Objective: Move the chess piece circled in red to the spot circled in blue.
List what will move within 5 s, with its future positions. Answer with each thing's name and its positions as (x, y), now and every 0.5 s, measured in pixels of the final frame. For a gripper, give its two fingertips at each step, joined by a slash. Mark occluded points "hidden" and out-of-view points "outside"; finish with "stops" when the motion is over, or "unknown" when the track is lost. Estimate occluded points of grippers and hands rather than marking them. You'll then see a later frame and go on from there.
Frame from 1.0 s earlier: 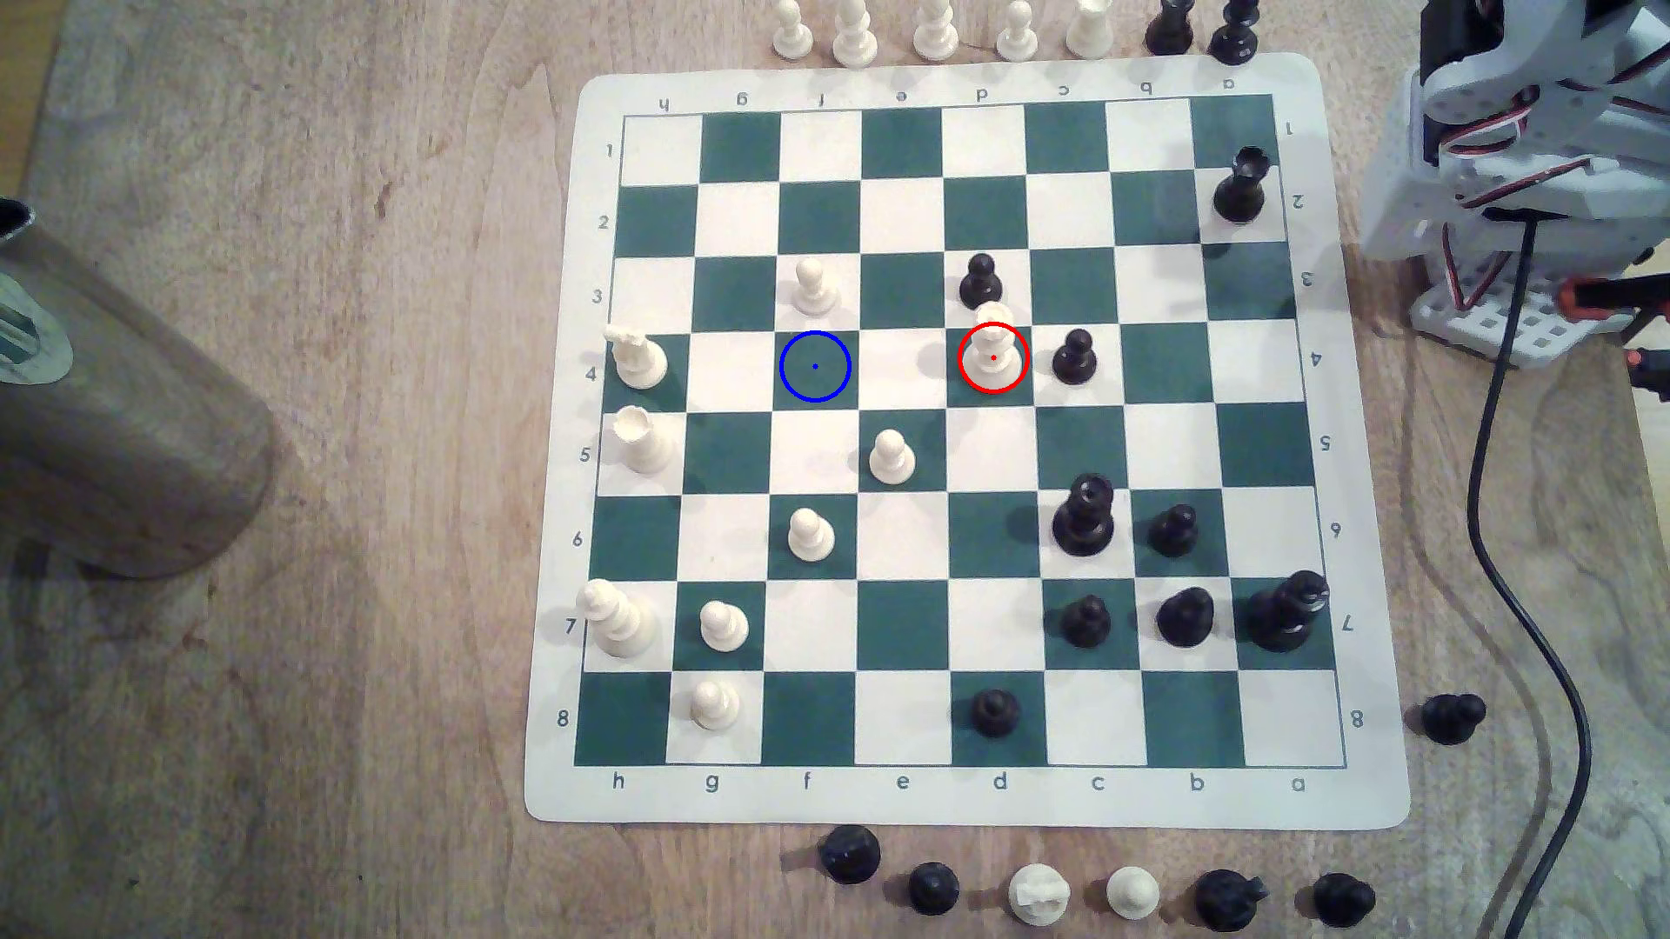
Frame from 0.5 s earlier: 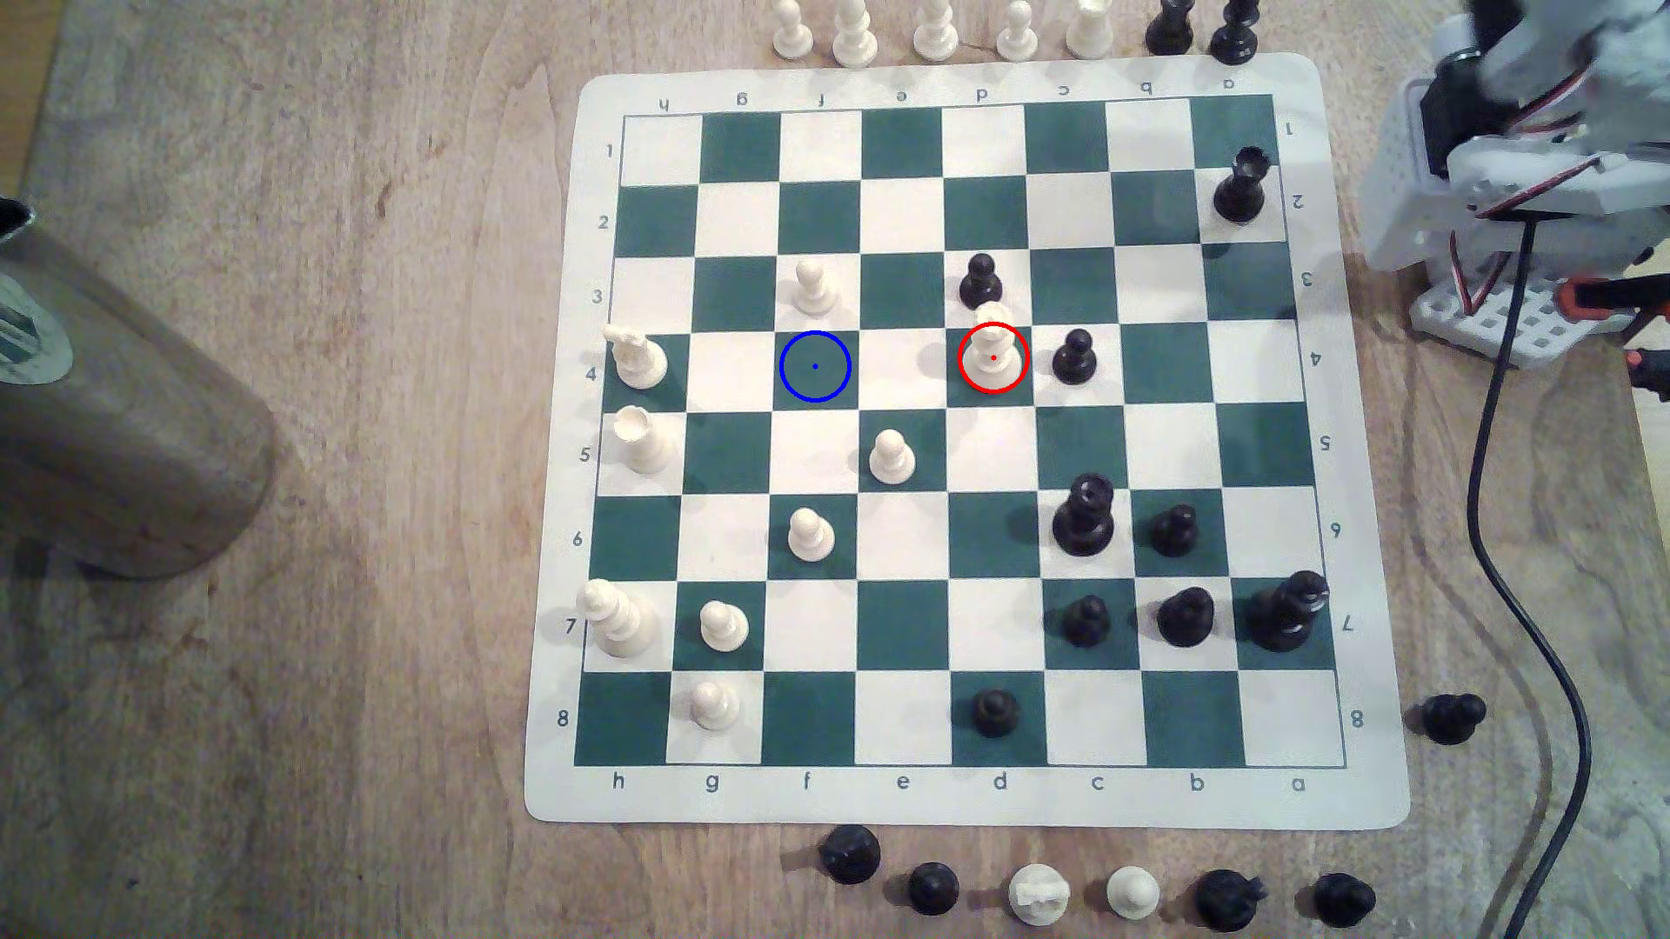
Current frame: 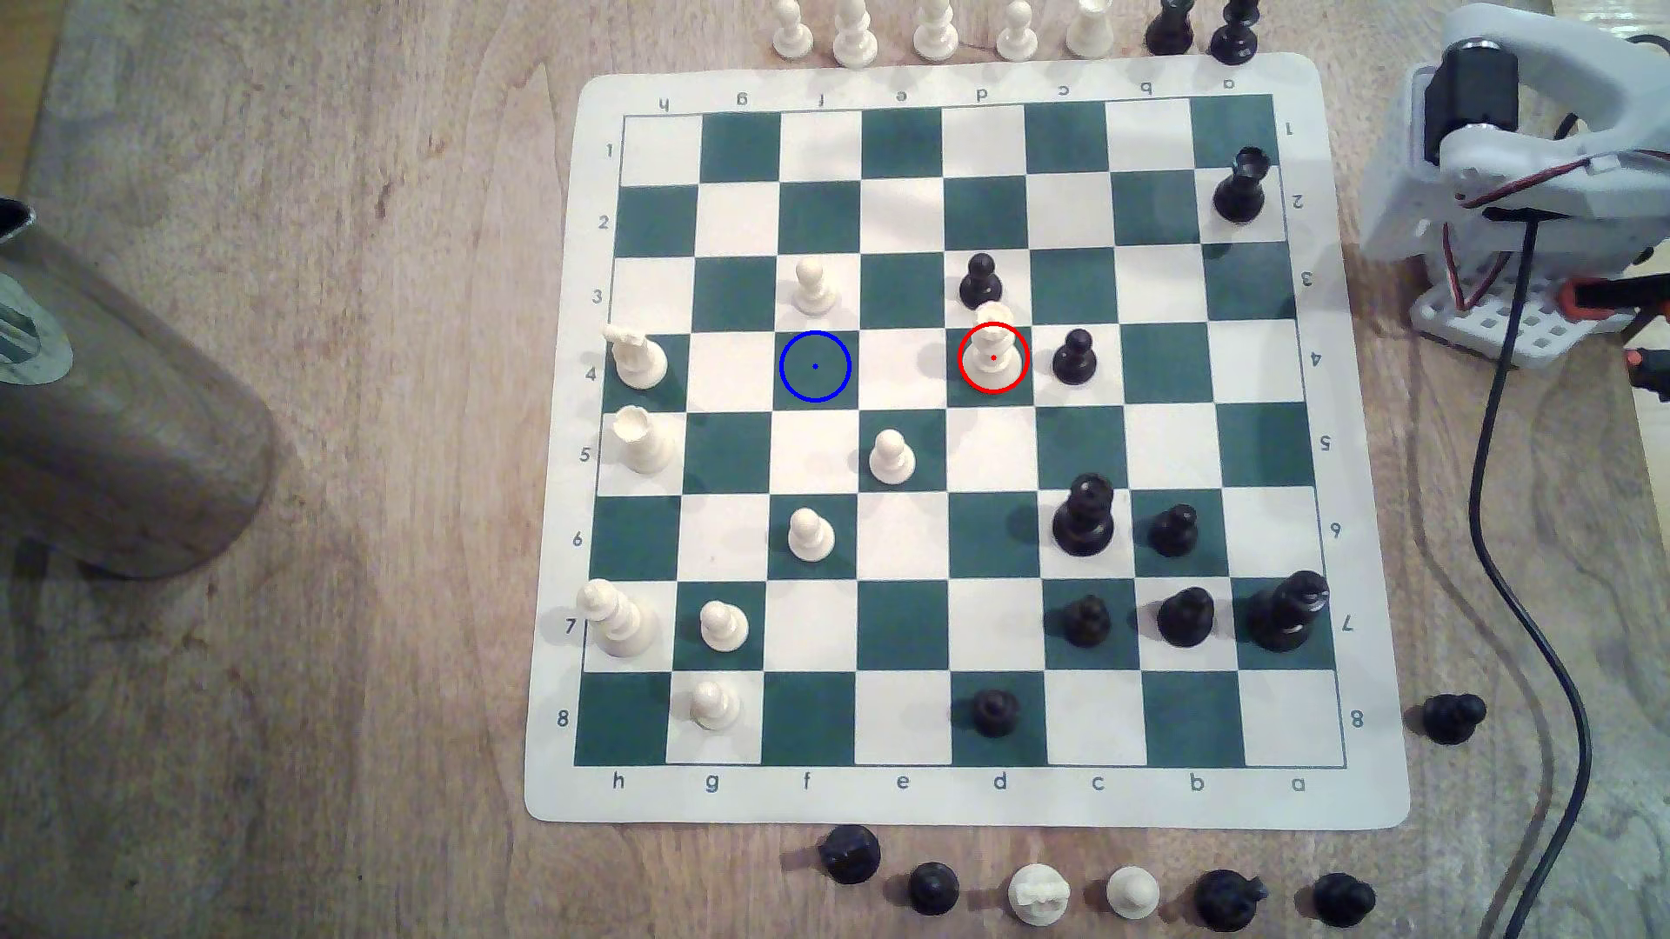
white chess bishop: (992, 347) (992, 347) (992, 347) (992, 347) (992, 347) (992, 347) (992, 347) (994, 344) (965, 279) (832, 305) (819, 333)
gripper: outside (1037, 292)/(1033, 272) (982, 438)/(986, 391) (1013, 502)/(1014, 463) (981, 526)/(982, 485) (982, 529)/(983, 492) (992, 529)/(993, 495) (989, 529)/(989, 513) (968, 468)/(970, 451) (837, 500)/(839, 484) (805, 527)/(807, 511)

